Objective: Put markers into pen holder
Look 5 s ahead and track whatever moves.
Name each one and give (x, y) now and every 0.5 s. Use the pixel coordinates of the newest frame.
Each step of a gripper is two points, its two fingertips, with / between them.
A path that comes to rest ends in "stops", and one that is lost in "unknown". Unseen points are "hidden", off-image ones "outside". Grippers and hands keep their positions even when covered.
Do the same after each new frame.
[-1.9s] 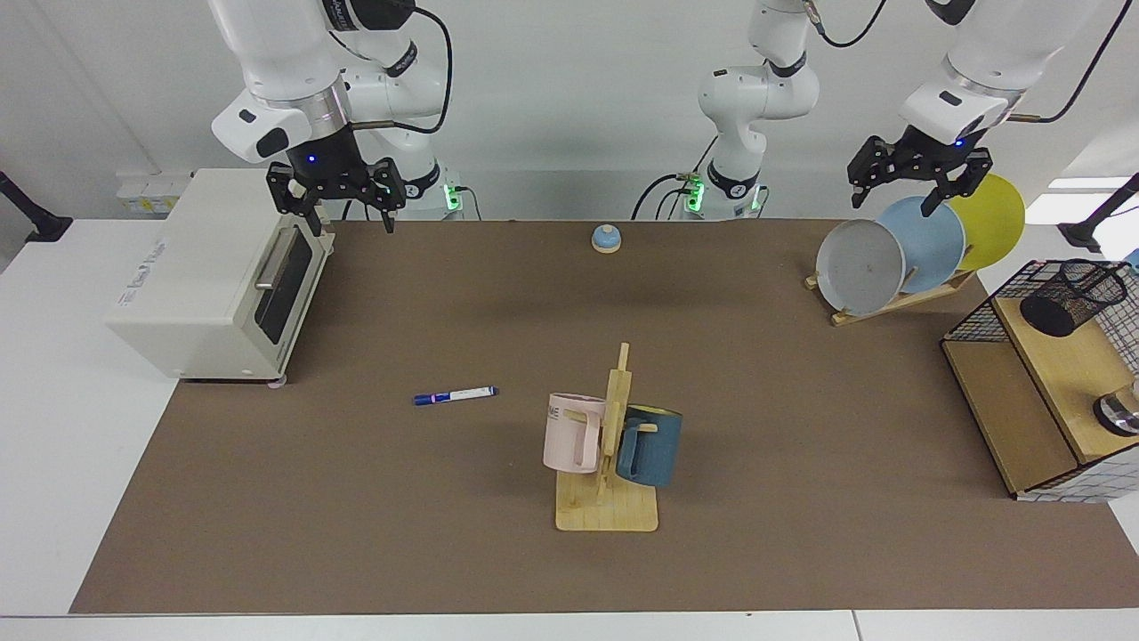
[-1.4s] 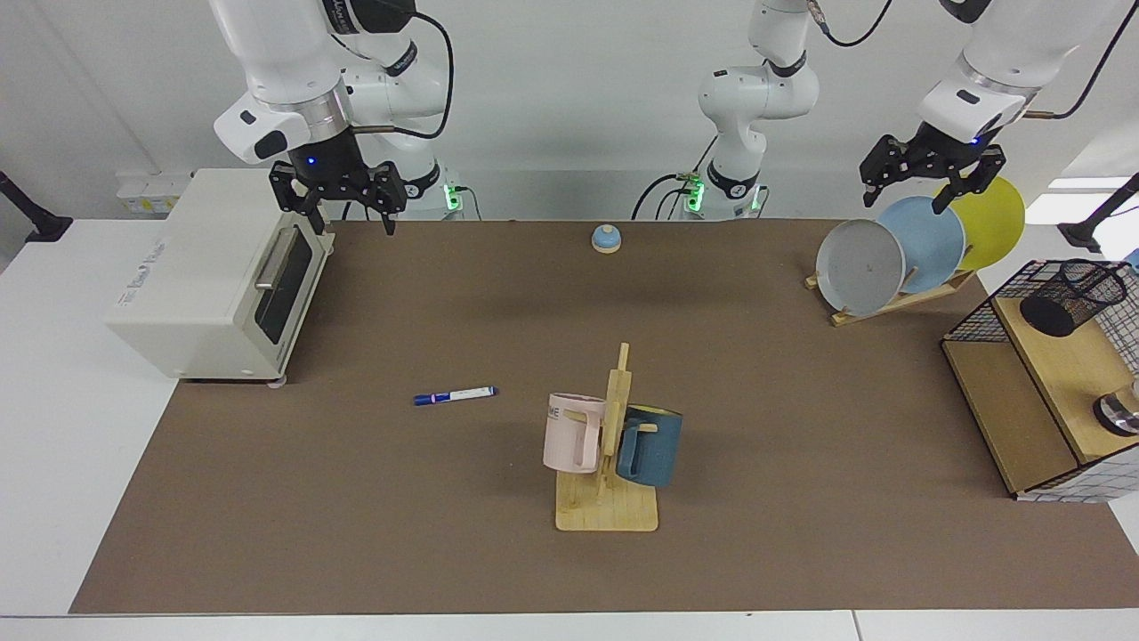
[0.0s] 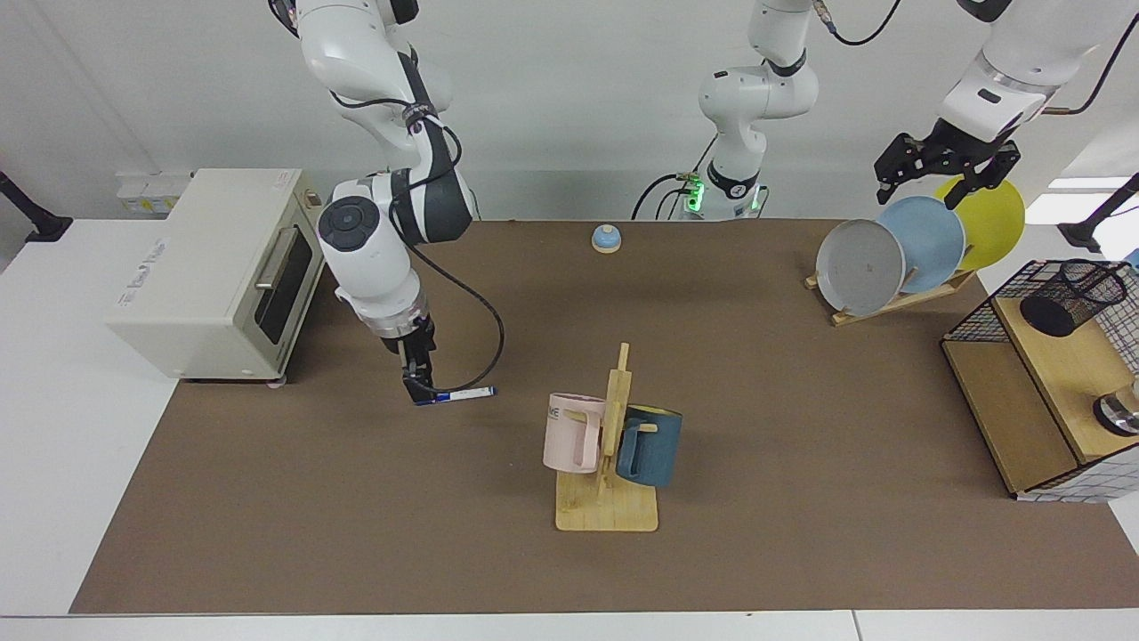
blue and white marker: (456, 395) (456, 395) (456, 395) (456, 395) (456, 395) (458, 393) (458, 372) (469, 285) (545, 204) (620, 210) (648, 220)
robot's left gripper: (884, 200)/(947, 205) (883, 200)/(947, 204) (883, 200)/(946, 204) (882, 200)/(946, 204) (881, 200)/(945, 204) (880, 198)/(943, 202) (874, 197)/(936, 203) (867, 198)/(930, 204) (848, 196)/(907, 209) (804, 184)/(849, 222) (715, 200)/(732, 236)
robot's right gripper: (432, 354)/(433, 400) (446, 365)/(449, 407) (448, 374)/(449, 415) (448, 377)/(450, 415) (449, 386)/(450, 413) (451, 397)/(451, 404) (456, 383)/(456, 391) (447, 285)/(448, 292) (540, 207)/(541, 214) (628, 208)/(629, 214) (641, 226)/(642, 232)

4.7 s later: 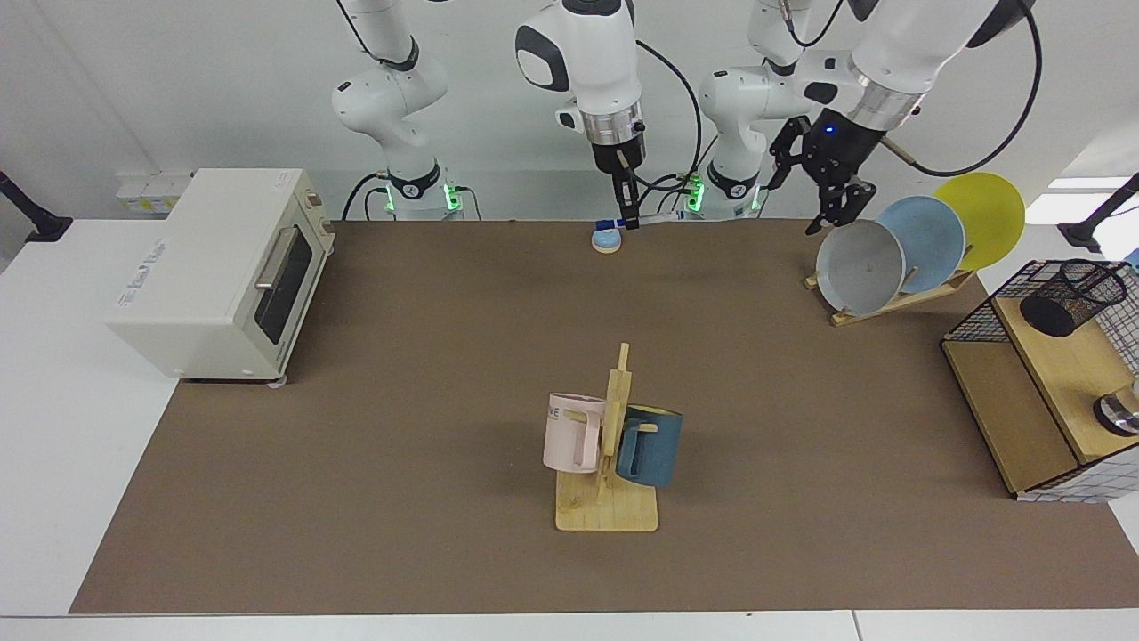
blue and white marker: (643, 219) (652, 221) (657, 224) (657, 224) (656, 225) (655, 227) (654, 230) (667, 238) (724, 258) (836, 266) (947, 250)
robot's left gripper: (772, 191)/(807, 232) (704, 198)/(720, 234) (692, 205)/(704, 239) (679, 209)/(689, 242) (667, 218)/(672, 237) (663, 224)/(667, 235) (663, 226)/(665, 234) (677, 232)/(680, 240) (732, 248)/(737, 255) (850, 254)/(858, 260) (960, 223)/(971, 228)
robot's right gripper: (633, 224)/(634, 230) (644, 225)/(645, 231) (650, 228)/(651, 234) (651, 228)/(653, 234) (652, 229)/(653, 236) (647, 232)/(649, 238) (646, 234)/(648, 240) (615, 214)/(625, 237) (486, 224)/(523, 255) (422, 216)/(476, 231) (377, 223)/(437, 229)

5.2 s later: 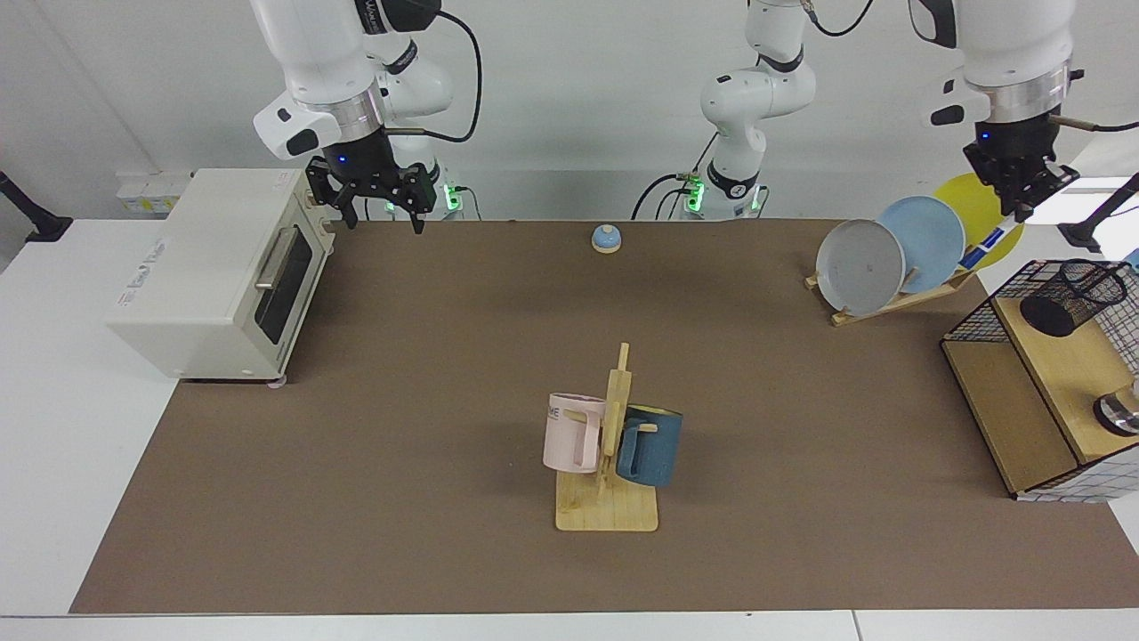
blue and white marker: (990, 240) (1083, 242) (1132, 242) hidden hidden (1135, 273) (1126, 277) (1110, 285) (1091, 294) (1080, 299) (1081, 299)
robot's left gripper: (1010, 213)/(1021, 218) (1124, 206)/(1135, 212) outside outside outside outside outside outside (1123, 273)/(1129, 281) (1110, 276)/(1116, 284) (1104, 277)/(1111, 285)

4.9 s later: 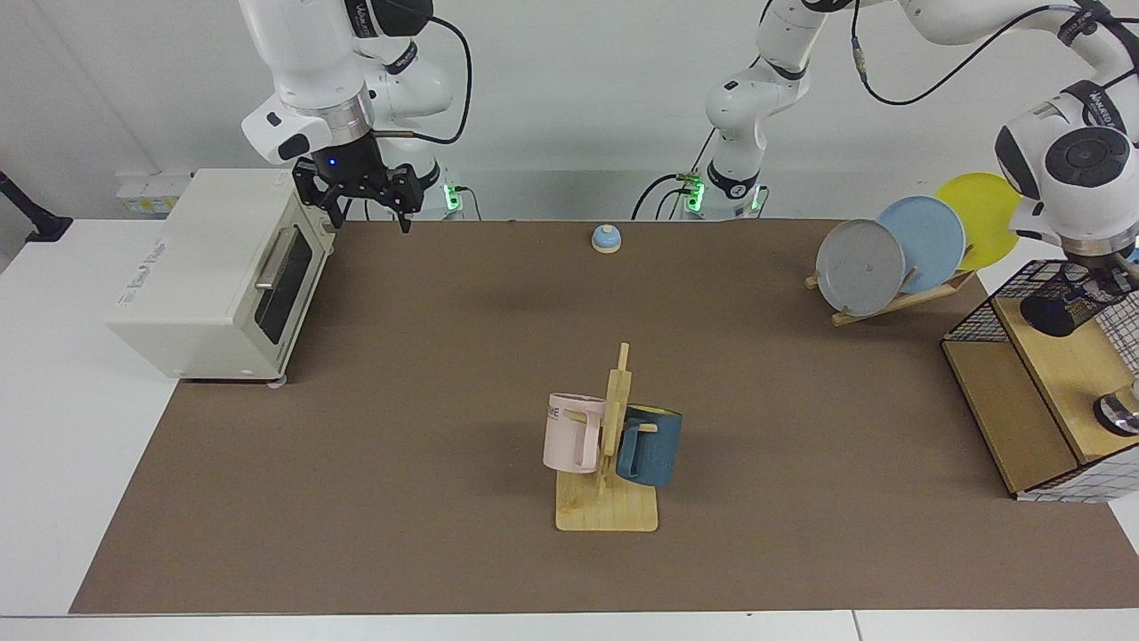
robot's left gripper: (1104, 277)/(1111, 285) (1104, 275)/(1112, 286) (1113, 259)/(1137, 289) (1124, 233)/outside (1079, 210)/(1137, 245) (949, 214)/(1015, 239) (884, 203)/(947, 223) (885, 201)/(950, 214) (889, 205)/(957, 217) (888, 203)/(954, 214) (878, 204)/(943, 214)

